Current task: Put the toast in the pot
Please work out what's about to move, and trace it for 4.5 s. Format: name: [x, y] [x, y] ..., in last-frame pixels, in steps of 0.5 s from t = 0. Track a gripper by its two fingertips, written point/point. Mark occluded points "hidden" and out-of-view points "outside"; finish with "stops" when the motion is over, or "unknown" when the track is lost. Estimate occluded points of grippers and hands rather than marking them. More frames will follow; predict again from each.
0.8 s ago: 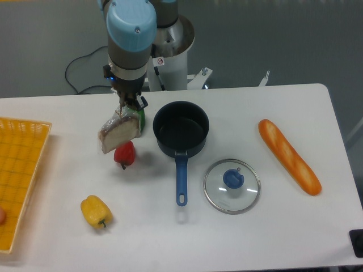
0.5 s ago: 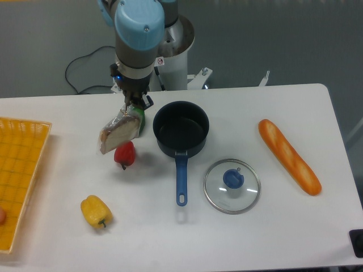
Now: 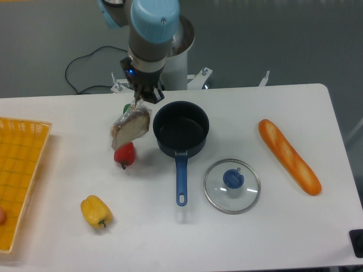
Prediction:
plastic-wrapped toast: [130, 127] [140, 117] [153, 112] [170, 112] [184, 113] [185, 116] [185, 119] [185, 123] [185, 128] [185, 133]
gripper: [140, 98]/[140, 98] [147, 79]/[147, 79] [176, 79]/[176, 79] [195, 74]/[195, 74] [198, 84]/[198, 84] [198, 88]/[198, 88] [199, 88]/[199, 88] [197, 96]/[197, 96] [209, 116]/[192, 90] [213, 118]/[195, 92]

